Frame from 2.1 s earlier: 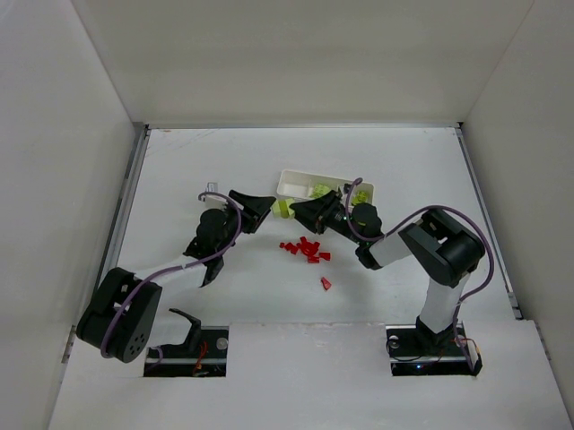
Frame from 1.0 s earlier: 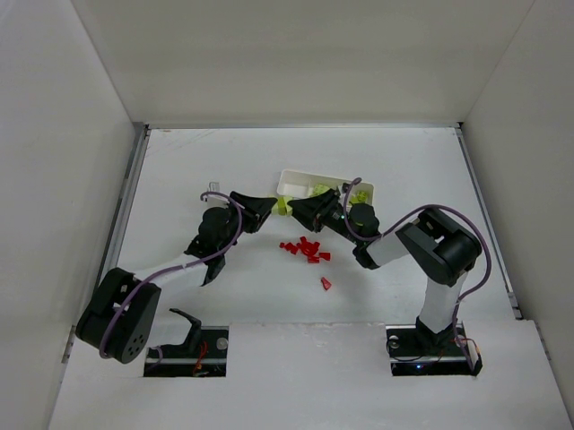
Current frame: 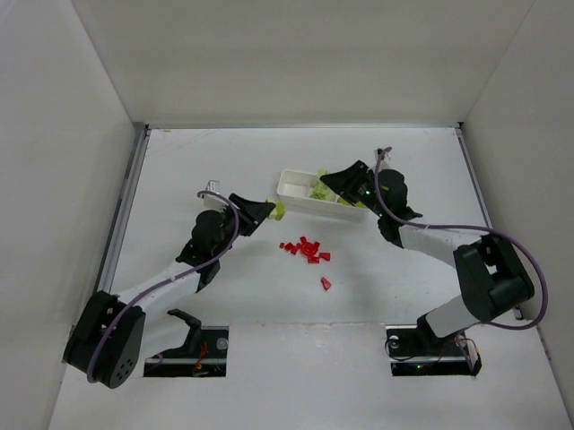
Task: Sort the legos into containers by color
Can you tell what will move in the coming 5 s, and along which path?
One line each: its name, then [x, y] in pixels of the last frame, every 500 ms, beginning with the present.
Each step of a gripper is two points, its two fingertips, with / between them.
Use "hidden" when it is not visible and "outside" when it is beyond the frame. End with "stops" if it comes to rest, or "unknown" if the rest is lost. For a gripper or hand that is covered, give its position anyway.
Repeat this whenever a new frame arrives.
pale green lego brick: [323, 176] [316, 184] [317, 187] [317, 187] [317, 187] [317, 187] [317, 187] [317, 187] [317, 187] [317, 187] hidden
lime green lego brick: [279, 211] [284, 218] [291, 216] [296, 208] [298, 205] [300, 204] [311, 199] [335, 185] hidden [360, 192] [360, 192]
pale green lego piece: [272, 208] [278, 213] [283, 212] [288, 206] [291, 204] [290, 204] [288, 202] [288, 202] [295, 202] [311, 189] [324, 188]
robot's left gripper: [268, 209]/[273, 204] [273, 214]/[279, 210] [280, 212]/[284, 208] [286, 204]/[289, 199] [290, 203]/[290, 197] [290, 204]/[291, 198] [289, 203]/[290, 197] [286, 204]/[288, 198] [293, 203]/[296, 198] [307, 192]/[311, 187] [325, 186]/[334, 184]
robot's right gripper: [322, 178]/[326, 181] [317, 189]/[325, 190] [319, 189]/[332, 192] [301, 205]/[309, 210] [298, 205]/[305, 211] [296, 205]/[299, 210] [306, 201]/[308, 206] [342, 187]/[349, 192] [351, 189]/[364, 193] [363, 193]/[371, 196] [368, 221]/[377, 225]

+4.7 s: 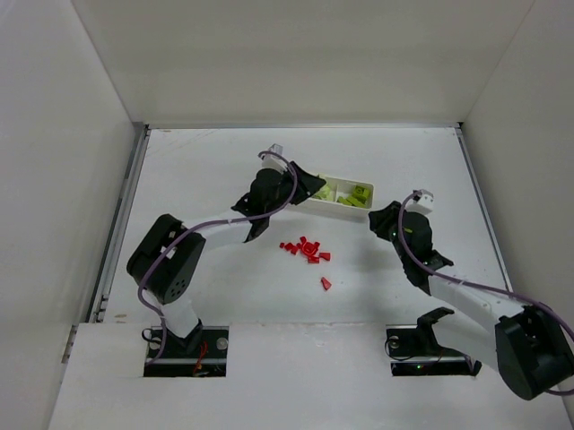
red wedge lego: [326, 283] [326, 283] [326, 283] [326, 283] [326, 283] hidden hidden hidden hidden hidden [289, 189]
robot's left gripper: [318, 185]/[324, 181] [324, 190]/[333, 190] [319, 190]/[335, 192] [314, 186]/[321, 186] [276, 236]/[285, 236] [282, 244]/[292, 245] [281, 248]/[290, 248] [275, 246]/[284, 245] [274, 247]/[283, 246] [279, 245]/[286, 245] [279, 240]/[288, 240]
robot's right gripper: [370, 212]/[377, 215] [368, 223]/[378, 226] [357, 230]/[369, 233] [339, 246]/[344, 246] [321, 256]/[336, 254] [316, 280]/[332, 276] [323, 282]/[327, 281] [303, 199]/[308, 199] [285, 183]/[299, 182] [299, 212]/[306, 212] [311, 247]/[324, 246]

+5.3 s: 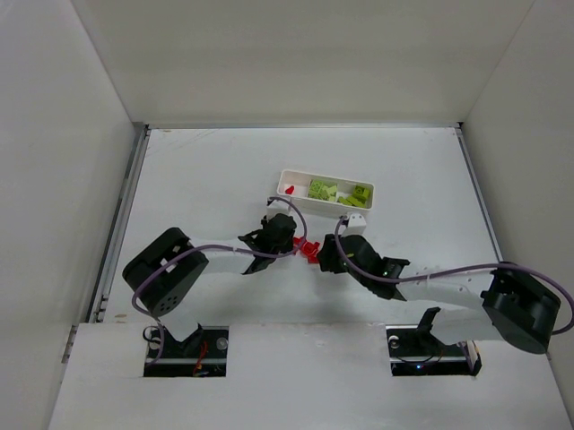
red slope lego: hidden [325, 256] [325, 256] hidden hidden hidden hidden hidden hidden hidden [298, 193]
robot's left gripper: [281, 237]/[290, 237] [282, 237]/[290, 237] [282, 239]/[289, 239] [282, 240]/[291, 241] [283, 241]/[287, 242] [275, 241]/[279, 242] [291, 186]/[296, 186] [282, 196]/[290, 196] [274, 253]/[284, 254] [282, 258]/[294, 260] [291, 246]/[299, 248]
robot's right gripper: [317, 255]/[331, 253] [320, 260]/[336, 258] [320, 261]/[336, 259] [318, 255]/[333, 253] [319, 252]/[328, 251] [323, 248]/[332, 247] [327, 249]/[336, 249] [326, 233]/[335, 233] [294, 189]/[303, 189] [293, 187]/[305, 186] [329, 242]/[340, 242]

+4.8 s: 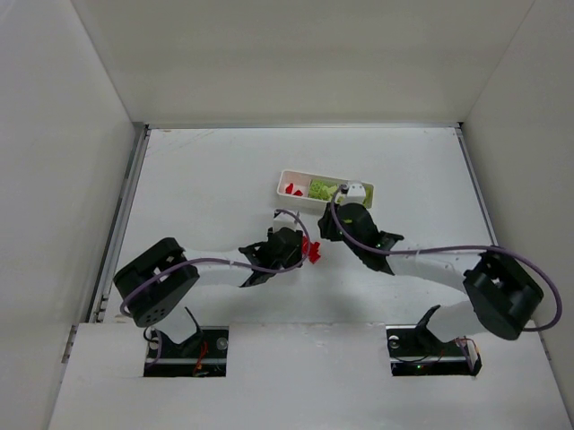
red lego brick: [314, 258] [314, 258] [314, 258] hidden hidden [346, 311] hidden hidden hidden hidden [293, 191]
robot's left gripper: [288, 250]/[301, 252] [288, 244]/[294, 245] [285, 188]/[290, 187] [283, 182]/[297, 180] [261, 216]/[275, 213] [258, 238]/[271, 235] [260, 241]/[273, 239] [262, 244]/[275, 241] [270, 250]/[282, 248] [285, 252]/[297, 252] [297, 252]/[308, 252]
robot's right gripper: [319, 221]/[329, 221] [326, 258]/[341, 258] [315, 267]/[332, 263] [306, 262]/[324, 258] [308, 257]/[315, 255] [308, 280]/[326, 275] [344, 299]/[364, 301] [350, 304]/[355, 305] [319, 219]/[324, 220] [288, 182]/[301, 182] [308, 193]/[324, 194]

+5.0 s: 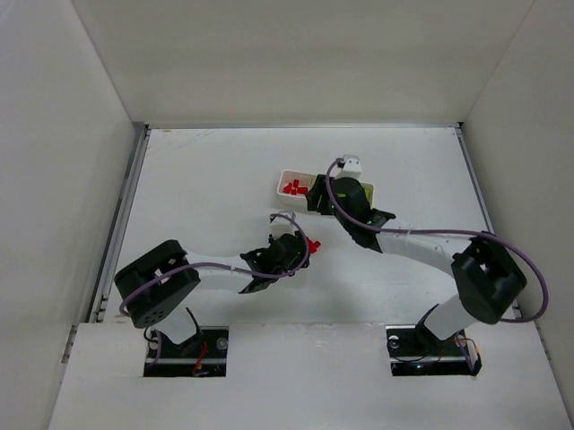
red arch lego: [309, 247] [311, 247] [309, 248] [309, 249] [309, 249] [309, 249] [301, 223] [292, 182] stops
robot's left gripper: [297, 252]/[308, 252] [305, 247]/[309, 246] [296, 240]/[299, 239] [293, 241]/[297, 241] [298, 252]/[304, 252] [302, 249]/[304, 249] [289, 222]/[291, 221] [284, 181]/[286, 180] [279, 187]/[285, 184] [271, 240]/[282, 239] [277, 247]/[289, 246]
robot's right gripper: [308, 194]/[324, 195] [326, 223]/[342, 225] [332, 235]/[348, 237] [327, 242]/[343, 244] [325, 244]/[340, 246] [325, 245]/[341, 247] [325, 247]/[341, 249] [324, 256]/[340, 257] [319, 251]/[333, 252] [317, 241]/[324, 242] [314, 235]/[318, 235]

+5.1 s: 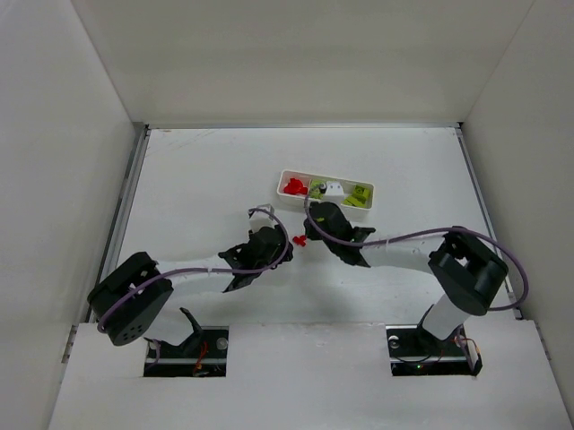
small red lego brick: [296, 240] [296, 240] hidden hidden hidden hidden hidden hidden [291, 184] stops
tiny red lego: [302, 244] [302, 244] hidden hidden [308, 250] [308, 250] [308, 250] hidden hidden hidden [299, 218]
robot's left gripper: [279, 247]/[291, 245] [281, 249]/[293, 248] [290, 241]/[303, 241] [293, 236]/[303, 237] [288, 239]/[293, 240] [281, 224]/[286, 224] [288, 178]/[294, 177] [276, 187]/[287, 185] [259, 219]/[269, 217] [268, 231]/[278, 230] [283, 242]/[293, 241]
robot's right gripper: [307, 222]/[311, 221] [291, 185]/[304, 185] [309, 197]/[324, 197] [324, 213]/[338, 214] [331, 220]/[344, 221] [325, 235]/[338, 235] [316, 256]/[327, 255] [301, 249]/[311, 248] [304, 246]/[309, 245] [305, 213]/[310, 212] [293, 185]/[305, 185]

